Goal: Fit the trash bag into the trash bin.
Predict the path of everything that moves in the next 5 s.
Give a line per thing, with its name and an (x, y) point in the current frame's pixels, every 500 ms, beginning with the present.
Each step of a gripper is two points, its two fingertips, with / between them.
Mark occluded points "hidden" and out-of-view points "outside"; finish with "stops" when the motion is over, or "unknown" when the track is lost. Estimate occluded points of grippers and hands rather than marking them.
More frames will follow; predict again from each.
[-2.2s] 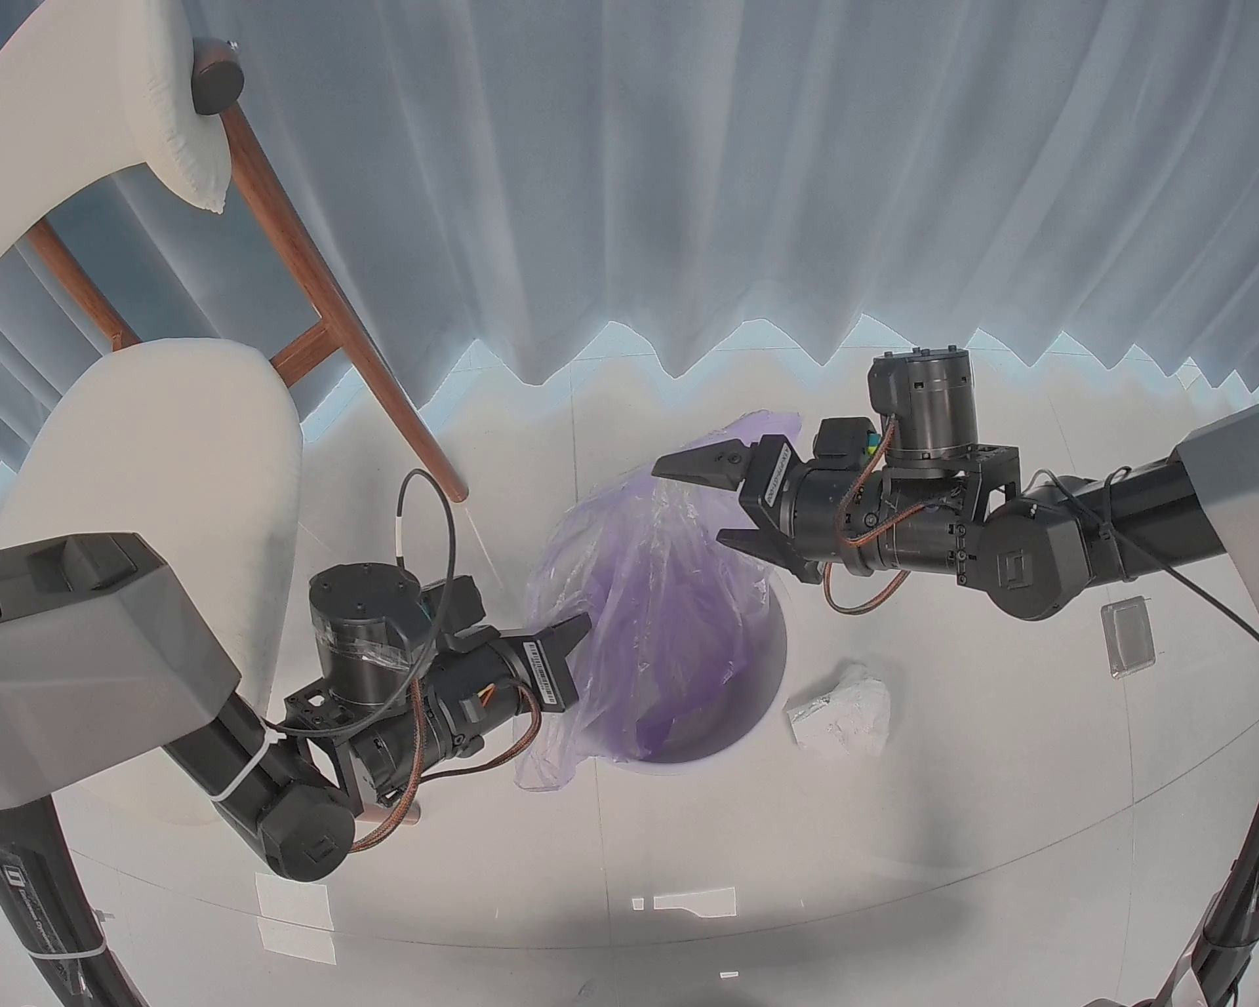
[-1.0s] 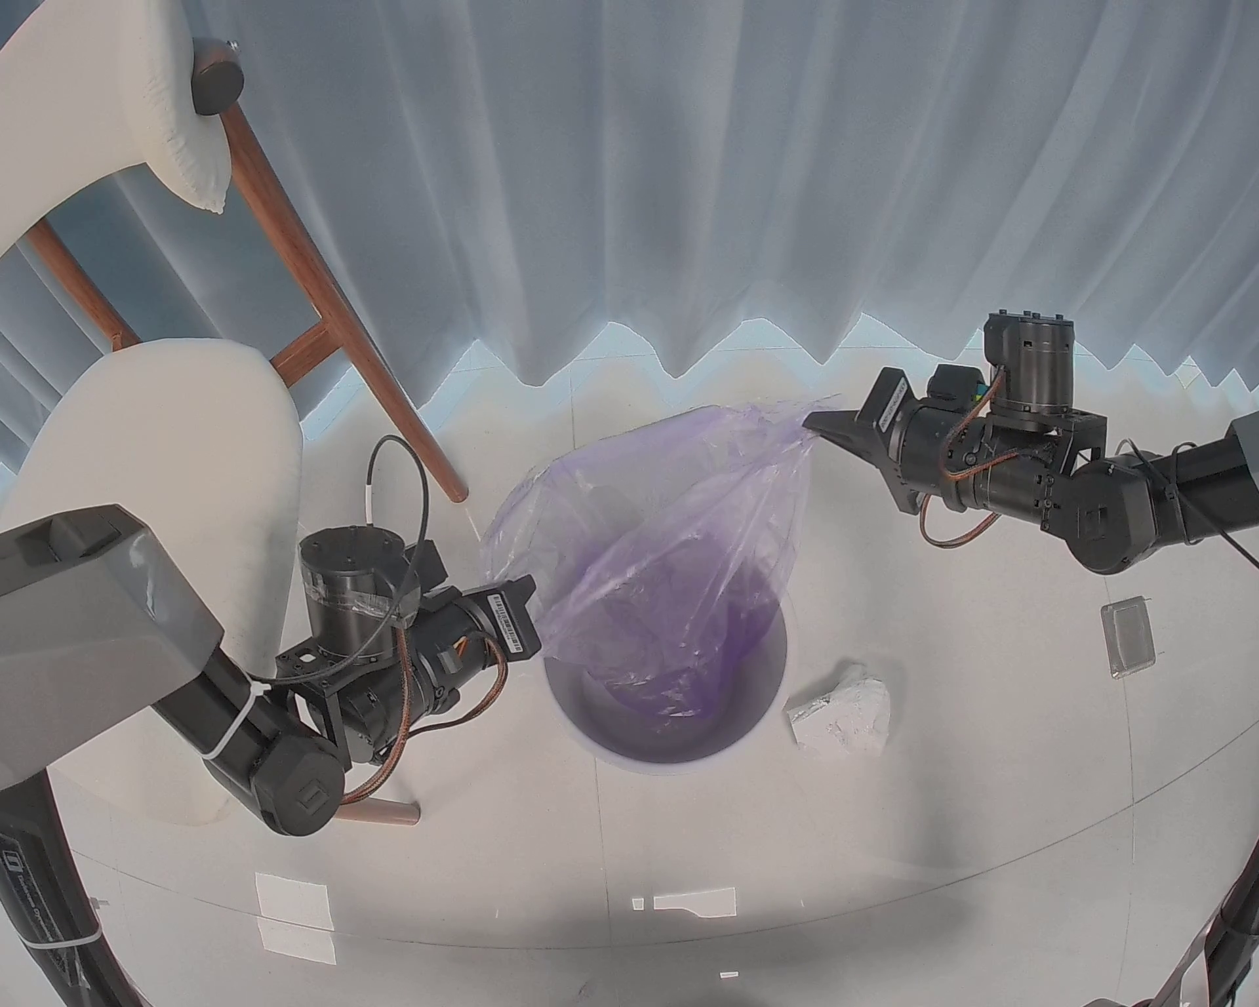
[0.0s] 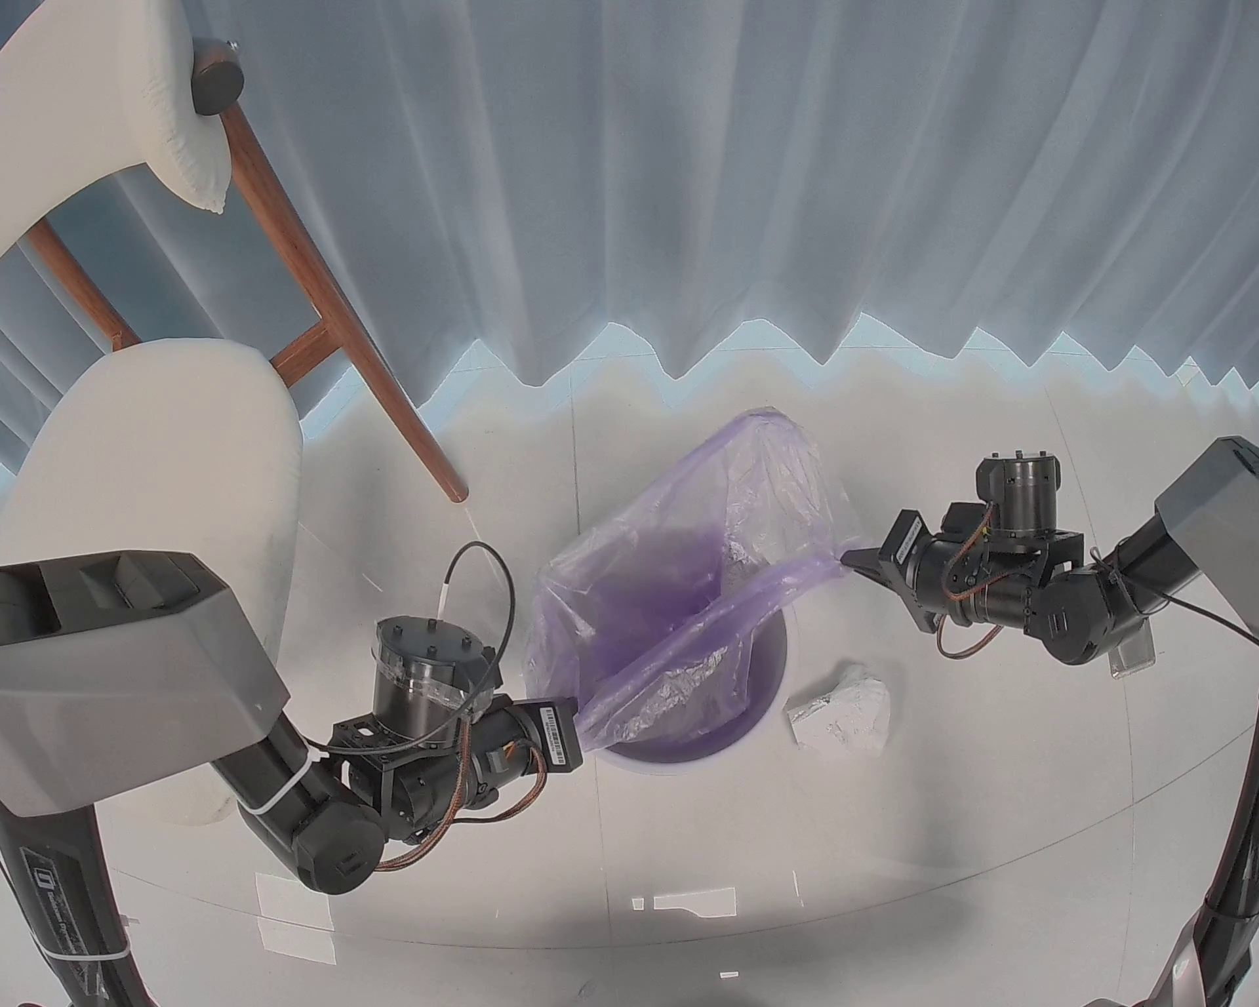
purple trash bag: (683, 590) (691, 598) (692, 648) (693, 698) (693, 708) (689, 716) (688, 715) (688, 709) stops
robot's left gripper: (569, 706)/(573, 705) (547, 715)/(552, 715) (537, 765)/(542, 766) (521, 787)/(526, 788) (507, 789)/(512, 789) (500, 795)/(505, 795) (497, 797)/(502, 798) (499, 779)/(504, 779) (451, 753)/(548, 768) (451, 723)/(556, 752) (415, 547)/(534, 558)
robot's right gripper: (846, 566)/(849, 569) (875, 572)/(877, 576) (890, 648)/(893, 651) (871, 693)/(874, 696) (875, 712)/(878, 715) (884, 732)/(887, 735) (878, 731)/(881, 733) (876, 714)/(881, 718) (859, 703)/(914, 738) (901, 683)/(952, 714) (960, 624)/(996, 660)

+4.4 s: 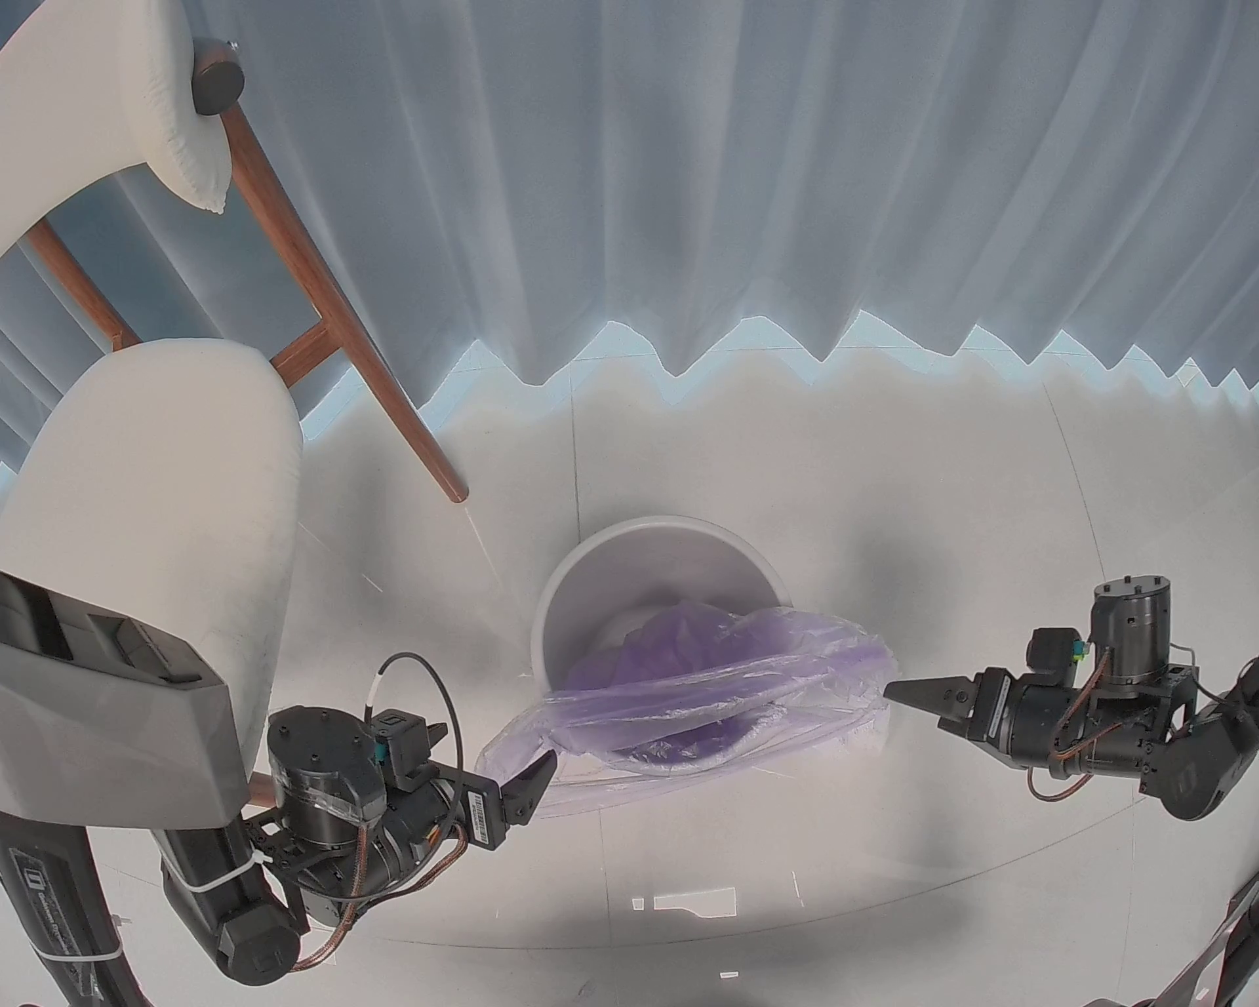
purple trash bag: (696, 704) (696, 704) (695, 704) (694, 704) (697, 703) (695, 699) (686, 691) (676, 684) (682, 676) (697, 668) (699, 664)
round gray trash bin: (663, 643) (664, 643) (664, 643) (665, 643) (665, 643) (665, 644) (665, 647) (665, 650) (666, 660) (667, 674) (667, 677)
robot's left gripper: (447, 730)/(549, 758) (424, 592)/(540, 609) (430, 393)/(560, 391) (524, 548)/(648, 658) (556, 635)/(637, 739) (564, 667)/(629, 750) (595, 631)/(599, 634) (569, 562)/(573, 563) (551, 521)/(555, 521) (588, 535)/(593, 535) (581, 535)/(585, 535)
robot's right gripper: (891, 698)/(944, 729) (947, 630)/(985, 666) (996, 615)/(1022, 649) (1000, 631)/(1023, 662) (984, 653)/(1009, 683) (971, 657)/(999, 688) (974, 652)/(1001, 684) (982, 643)/(1005, 651) (917, 692)/(954, 681) (843, 657)/(906, 611) (817, 609)/(882, 570)

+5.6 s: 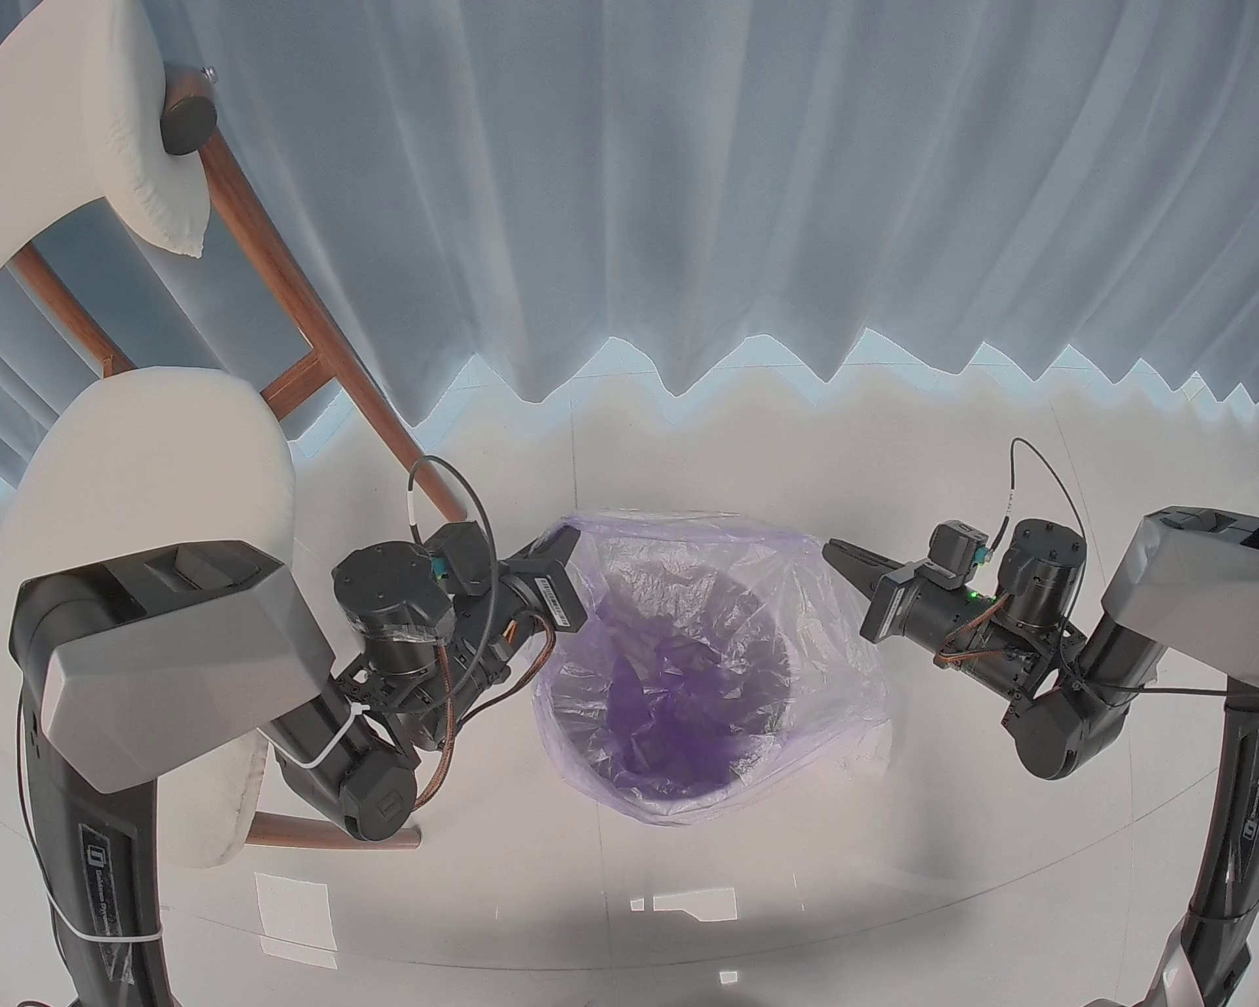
robot's left gripper: (570, 529)/(574, 528) (559, 539)/(563, 538) (544, 551)/(547, 549) (551, 563)/(553, 561) (553, 550)/(556, 548) (549, 510)/(551, 508) (557, 506)/(560, 504) (557, 518)/(559, 515) (553, 538)/(556, 536) (542, 553)/(544, 550) (526, 571)/(550, 540)
robot's right gripper: (830, 555)/(834, 554) (818, 534)/(820, 534) (814, 539)/(817, 540) (810, 553)/(813, 554) (836, 542)/(846, 545) (798, 577)/(848, 575) (793, 573)/(805, 572) (806, 548)/(808, 548) (802, 551)/(805, 552) (798, 576)/(801, 577) (797, 589)/(816, 595)

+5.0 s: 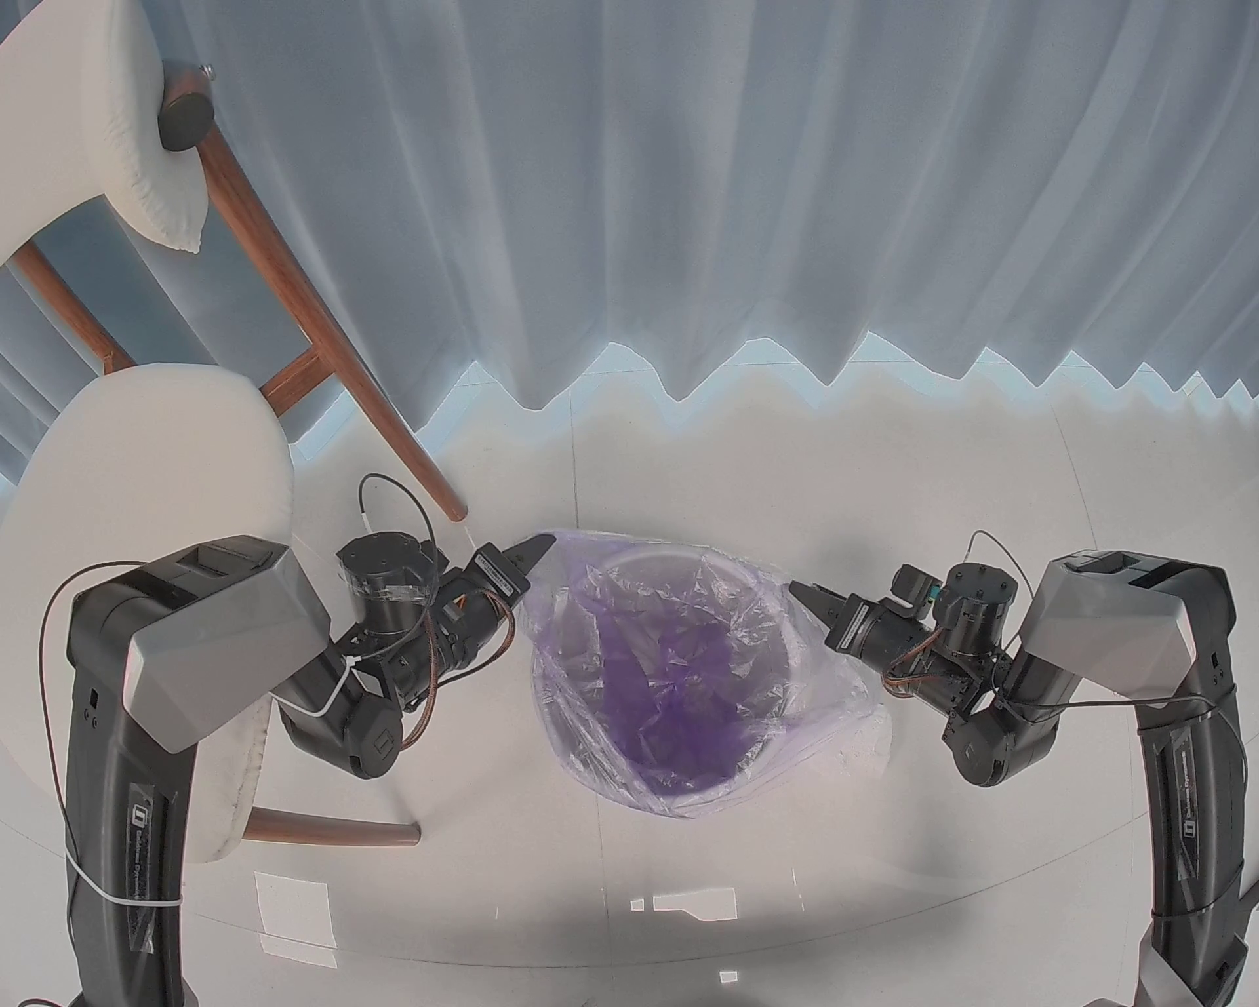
purple trash bag: (687, 671) (681, 664) (677, 659) (676, 659) (675, 659) (675, 659) (675, 659) (677, 660) (675, 662) (660, 663) (653, 669)
robot's left gripper: (526, 571)/(550, 540) (526, 554)/(558, 498) (519, 567)/(558, 515) (527, 614)/(583, 580) (513, 692)/(598, 686) (518, 727)/(615, 723) (537, 688)/(639, 677) (556, 694)/(639, 685) (556, 720)/(561, 720) (494, 725)/(499, 724) (497, 743)/(501, 742)
robot's right gripper: (797, 589)/(816, 595) (809, 602)/(853, 624) (847, 622)/(892, 644) (912, 576)/(952, 604) (936, 561)/(974, 591) stops

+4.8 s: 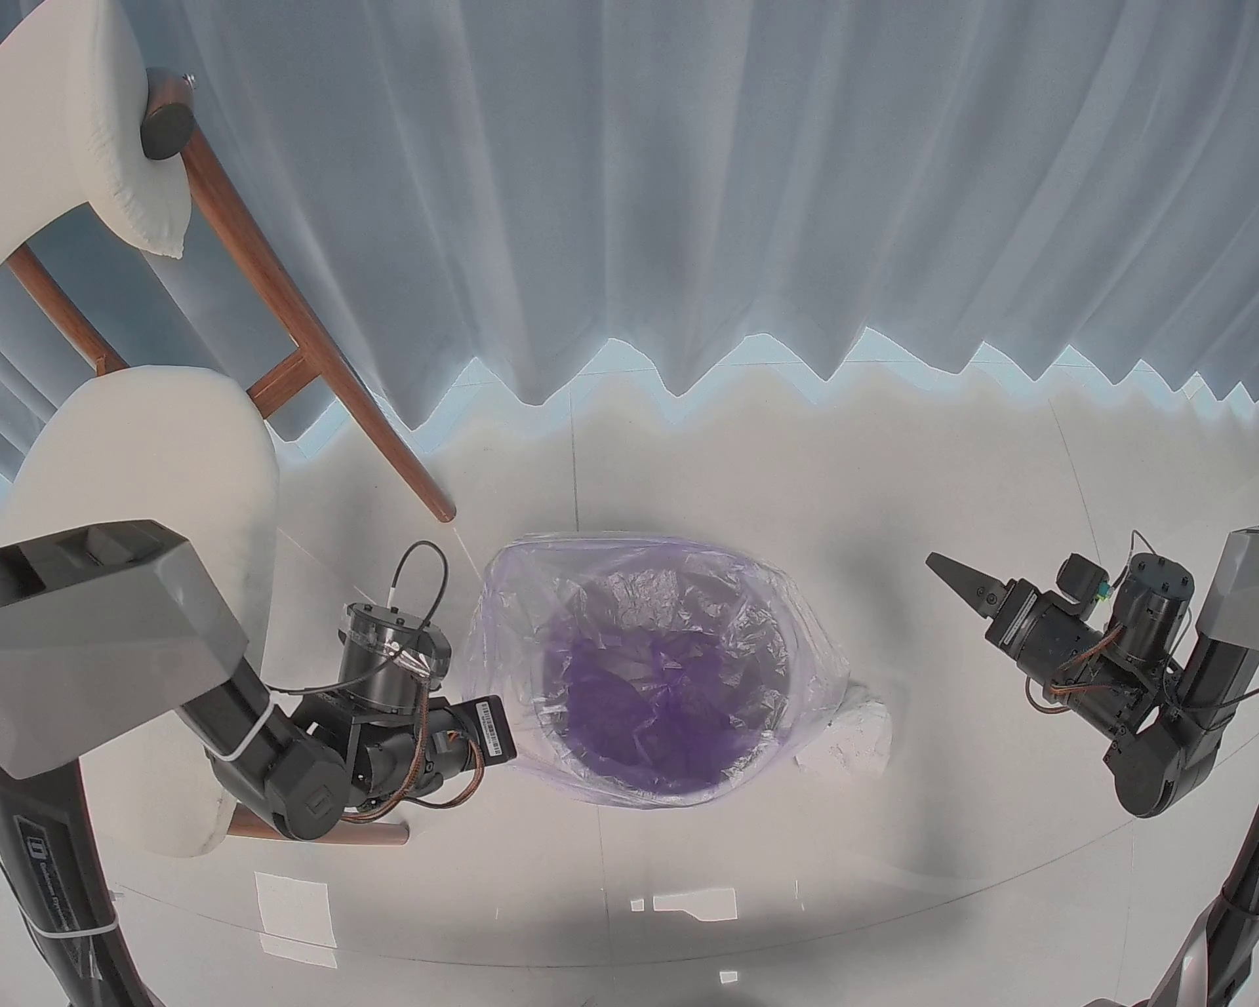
robot's left gripper: (498, 728)/(502, 727) (486, 743)/(490, 742) (487, 726)/(491, 725) (449, 730)/(526, 707) (462, 705)/(533, 678) (503, 584)/(570, 541) (559, 546)/(569, 540) (556, 558)/(559, 556) (556, 579)/(558, 577) (550, 567)/(552, 564) (505, 460)/(507, 456)
robot's right gripper: (934, 566)/(972, 596) (930, 573)/(969, 602) (929, 575)/(968, 604) (927, 578)/(967, 607) (926, 581)/(965, 610) (925, 582)/(965, 611) (924, 583)/(964, 612) (922, 586)/(962, 615) (920, 592)/(960, 621) (918, 597)/(959, 626) (909, 607)/(951, 633)

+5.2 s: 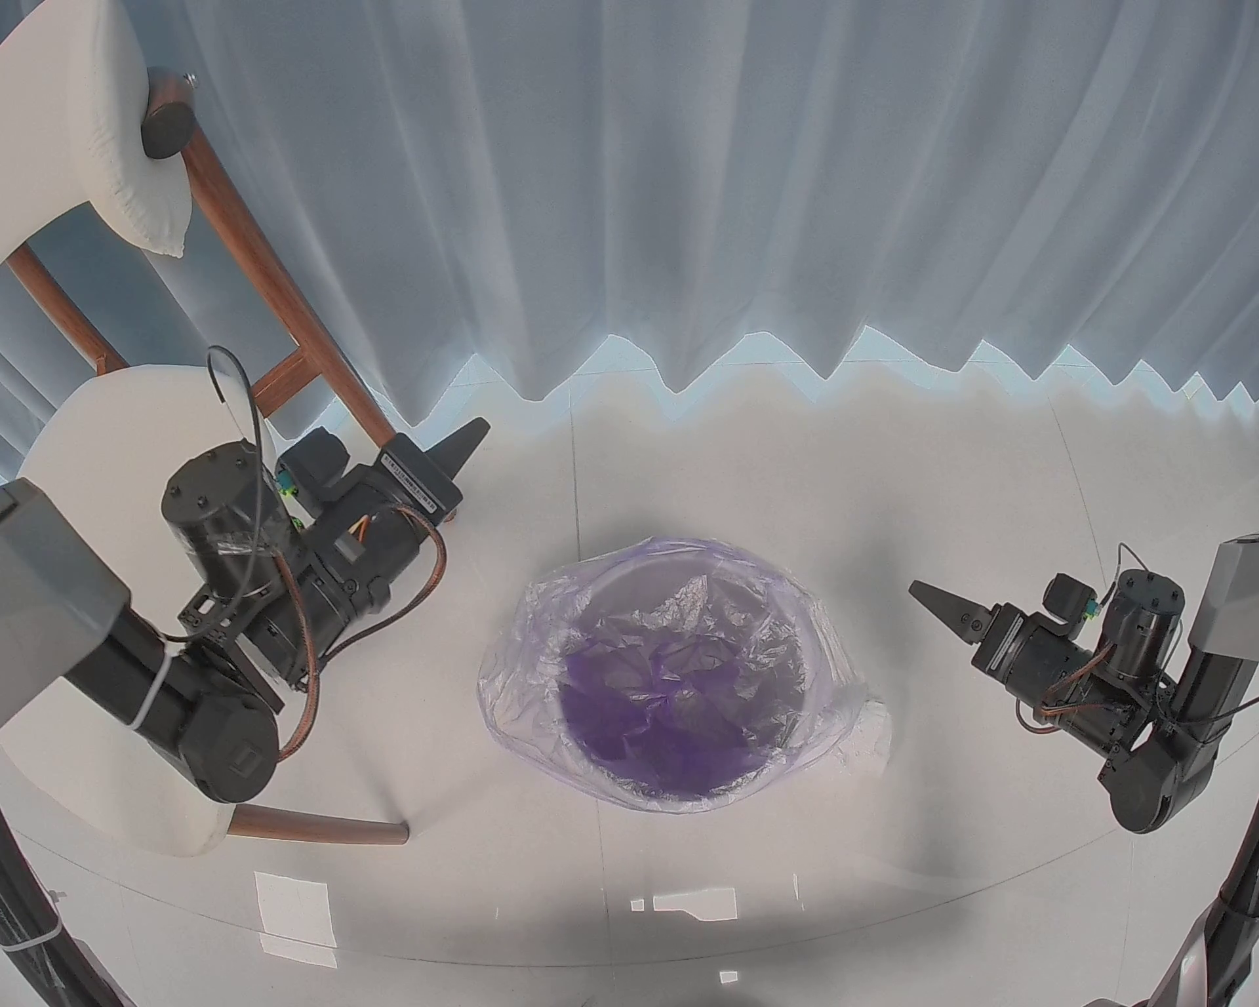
purple trash bag: (669, 677) (650, 677) (631, 677) (619, 679) (607, 682) stops
round gray trash bin: (683, 681) (663, 680) (643, 679) (630, 682) (618, 686) (606, 690) stops
robot's left gripper: (480, 430)/(483, 427) (437, 371)/(440, 367) (439, 365)/(442, 362) (439, 346)/(441, 342) (448, 396)/(451, 393) (468, 459)/(472, 457) (477, 477)/(481, 475) (483, 484)/(487, 482) (487, 494)/(491, 492) stops
robot's right gripper: (917, 593)/(958, 619) (919, 592)/(955, 615) (894, 591)/(938, 622) (876, 583)/(928, 620) (868, 568)/(920, 606) (843, 564)/(896, 601) (796, 636)/(851, 662) (760, 670)/(814, 695) (754, 682)/(790, 698) (775, 683)/(778, 684) (795, 692)/(798, 693)

